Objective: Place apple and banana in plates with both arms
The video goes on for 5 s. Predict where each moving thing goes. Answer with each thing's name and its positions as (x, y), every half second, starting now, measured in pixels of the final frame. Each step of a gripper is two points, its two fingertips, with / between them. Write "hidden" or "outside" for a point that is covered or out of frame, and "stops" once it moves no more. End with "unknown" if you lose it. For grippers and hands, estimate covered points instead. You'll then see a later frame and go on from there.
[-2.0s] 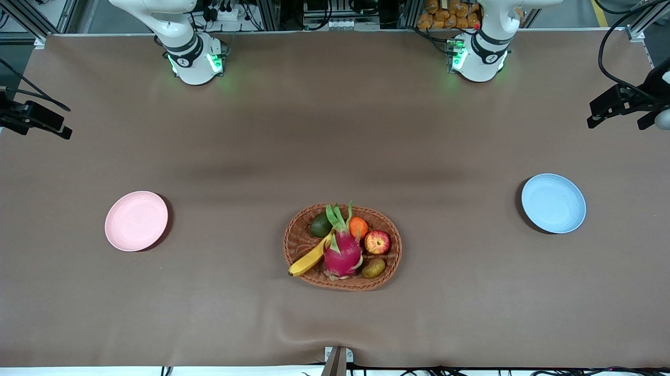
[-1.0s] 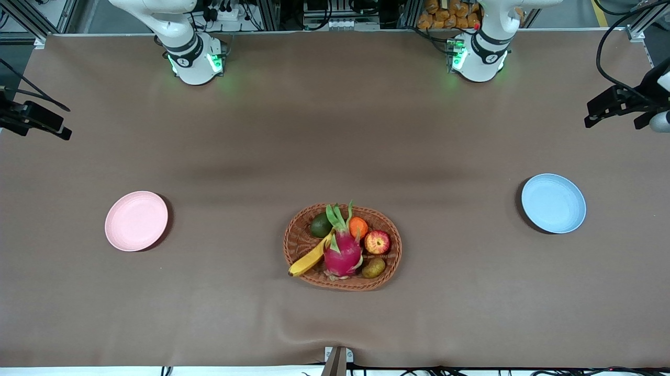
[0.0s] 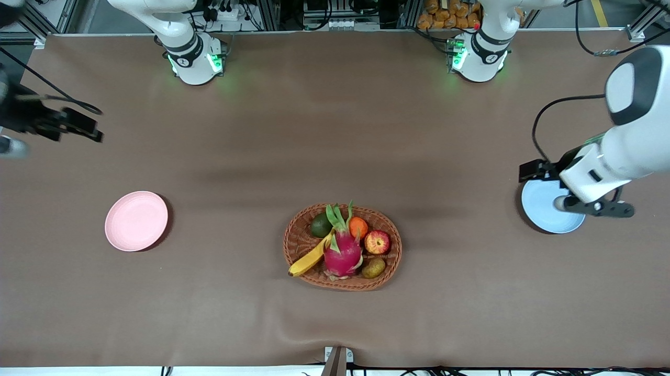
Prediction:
robot's left gripper: (522, 179)/(559, 183) (472, 207)/(507, 215) (427, 220)/(460, 232) (395, 234)/(424, 247) (379, 239)/(407, 253) (374, 237)/(400, 251) (369, 235)/(394, 250) (367, 235)/(391, 250) (366, 235)/(388, 249) (367, 237)/(387, 249) (368, 241)/(387, 254)
robot's right gripper: (60, 137)/(99, 138) (117, 192)/(151, 196) (151, 212)/(182, 222) (166, 221)/(195, 234) (162, 222)/(191, 236) (154, 226)/(182, 240) (156, 226)/(183, 241) (155, 224)/(182, 239) (153, 224)/(180, 239) (160, 231)/(186, 246) (186, 243)/(211, 259)

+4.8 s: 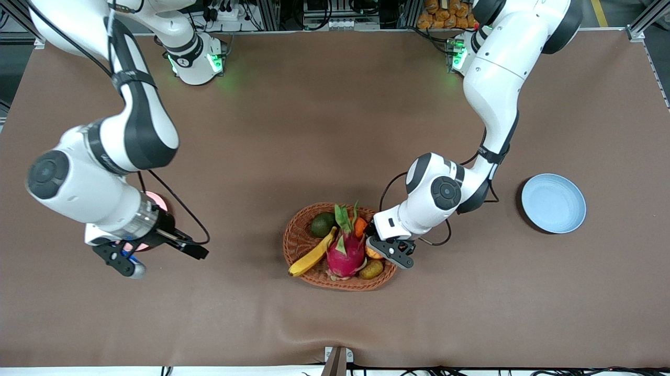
red apple: (377, 247) (381, 244) (424, 240) (483, 230) (511, 219) (539, 208) (563, 199) stops
yellow banana: (312, 256) (313, 254) (313, 254) (313, 254) (313, 254) (313, 254) (313, 254) (313, 254) (314, 254) (314, 254) (292, 251)
robot's left gripper: (367, 240)/(386, 253) (371, 236)/(391, 249) (414, 232)/(436, 244) (475, 224)/(498, 232) (536, 205)/(561, 212) (552, 197)/(576, 204) (557, 195)/(580, 201) (553, 197)/(576, 203) (551, 197)/(573, 202) (552, 196)/(581, 203) (570, 206)/(602, 213)
robot's right gripper: (179, 237)/(204, 254) (205, 252)/(228, 270) (241, 263)/(263, 279) (260, 264)/(282, 279) (282, 256)/(306, 269) (282, 260)/(304, 271) (284, 264)/(302, 273) (288, 265)/(303, 272) (291, 265)/(303, 271) (292, 265)/(303, 270) (288, 269)/(298, 274)

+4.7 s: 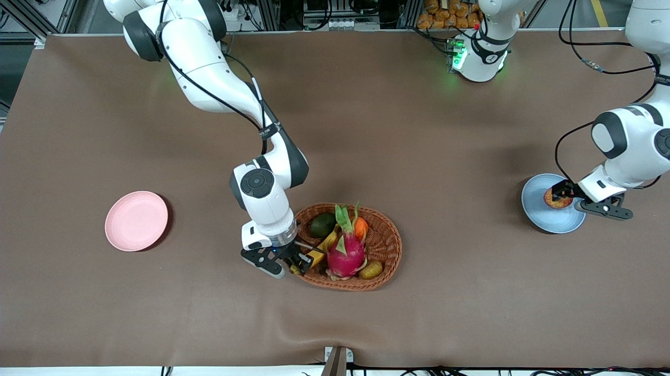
yellow banana: (314, 254) (281, 250) (248, 246) (215, 242) (166, 209) (124, 191) (131, 202) (138, 213) stops
robot's left gripper: (556, 200)/(586, 206) (575, 207)/(609, 215) (583, 209)/(619, 220) (576, 194)/(616, 206) (570, 166)/(613, 175) (585, 134)/(630, 142) (590, 113)/(635, 115) (592, 115)/(637, 115) stops
robot's right gripper: (292, 267)/(302, 272) (284, 267)/(295, 273) (249, 277)/(259, 285) (186, 267)/(196, 273) (140, 233)/(152, 236) (103, 217)/(114, 217) (116, 228)/(127, 228) (106, 234)/(133, 233) (94, 215)/(125, 213) (64, 167)/(99, 162) (69, 125)/(107, 123)

